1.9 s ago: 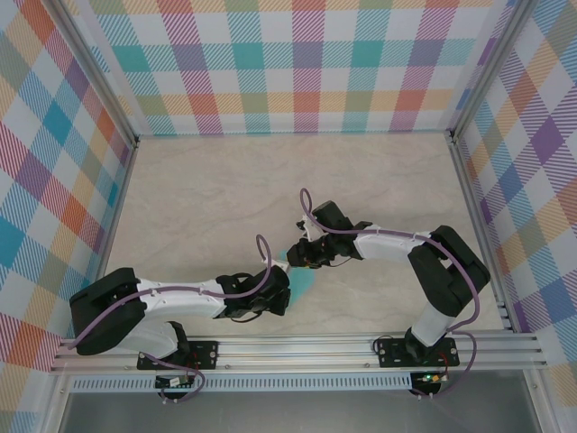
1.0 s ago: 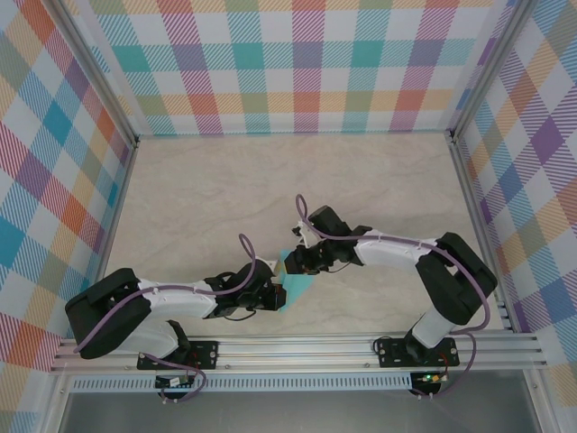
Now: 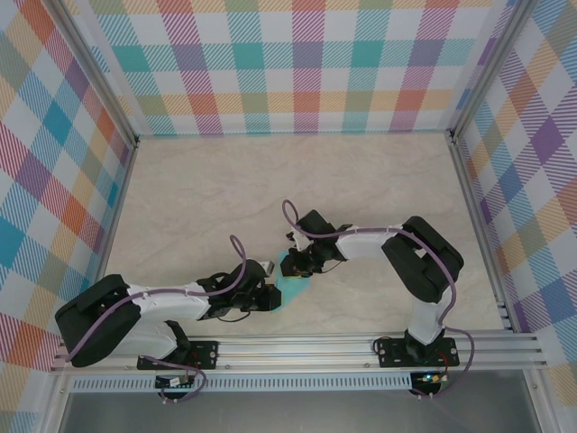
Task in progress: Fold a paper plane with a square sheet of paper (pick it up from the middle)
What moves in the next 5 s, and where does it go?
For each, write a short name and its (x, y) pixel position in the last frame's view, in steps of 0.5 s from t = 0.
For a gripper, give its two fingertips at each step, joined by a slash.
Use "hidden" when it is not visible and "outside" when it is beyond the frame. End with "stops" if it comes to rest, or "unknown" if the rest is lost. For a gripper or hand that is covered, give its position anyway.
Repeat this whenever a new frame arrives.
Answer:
robot's left gripper: (277, 298)/(280, 298) (272, 298)/(278, 298) (272, 301)/(275, 301) (275, 300)/(281, 300) (277, 294)/(282, 293) (277, 296)/(277, 296) (278, 301)/(278, 301) (271, 301)/(272, 301) (269, 304)/(269, 304) (251, 304)/(262, 302) (270, 295)/(274, 295)

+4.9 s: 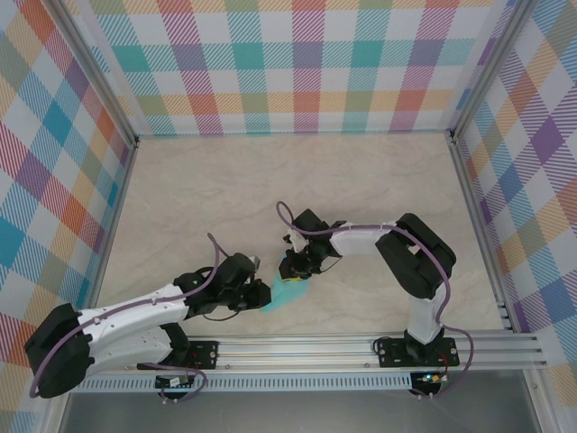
robot's left gripper: (265, 297)/(269, 297) (275, 297)/(278, 297) (271, 303)/(274, 303) (263, 307)/(266, 307) (256, 309)/(260, 308) (275, 297)/(277, 296) stops
robot's right gripper: (282, 278)/(286, 279) (282, 278)/(286, 279) (282, 278)/(286, 279) (282, 278)/(286, 279) (282, 278)/(286, 279) (282, 278)/(286, 279) (281, 277)/(286, 278) (281, 263)/(284, 264) (277, 282)/(280, 283) (280, 279)/(284, 280) (291, 265)/(295, 266)

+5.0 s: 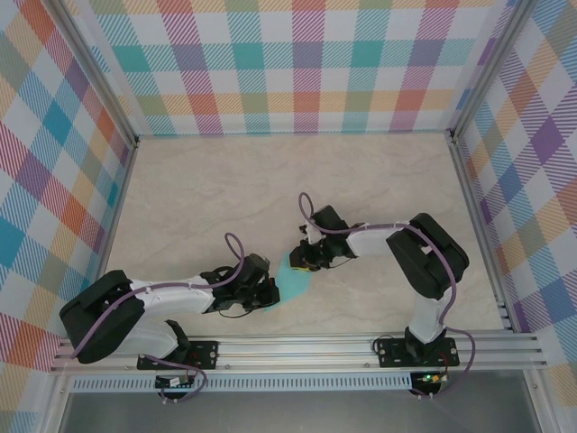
folded turquoise paper: (291, 280) (292, 279) (298, 273) stops
robot's left gripper: (276, 298)/(276, 298) (277, 298)/(277, 298) (289, 289)/(289, 289) (290, 288)/(290, 288) (290, 288)/(290, 288) (288, 287)/(288, 287) (288, 287)/(288, 287) (288, 287)/(288, 287) (278, 284)/(282, 282) (291, 285)/(295, 283) (281, 295)/(284, 294)
robot's right gripper: (290, 265)/(294, 266) (307, 248)/(312, 250) (300, 253)/(302, 253) (291, 276)/(292, 276) (294, 275)/(294, 275) (310, 252)/(312, 253) (317, 242)/(321, 243) (300, 261)/(301, 262) stops

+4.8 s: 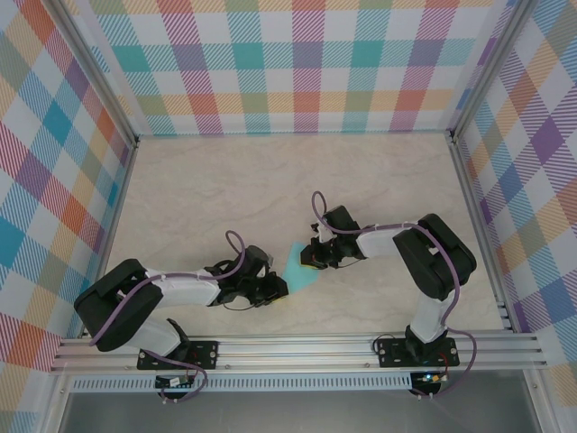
robot's left gripper: (284, 295)/(287, 293) (274, 297)/(277, 296) (277, 280)/(286, 278) stops
robot's right gripper: (300, 264)/(301, 264) (300, 264)/(301, 264) (299, 263)/(301, 264) (303, 254)/(311, 256) (315, 269)/(326, 274) (309, 271)/(319, 277) stops

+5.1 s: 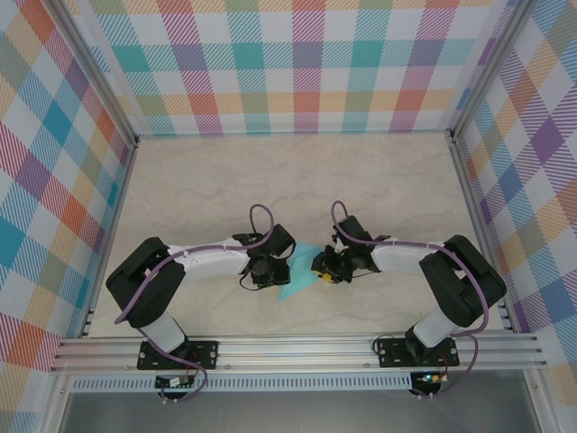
robot's left gripper: (279, 283)/(286, 282) (279, 282)/(291, 280) (285, 273)/(303, 269) (280, 278)/(293, 276) (276, 265)/(286, 264) (292, 269)/(295, 269) (289, 275)/(290, 275) stops

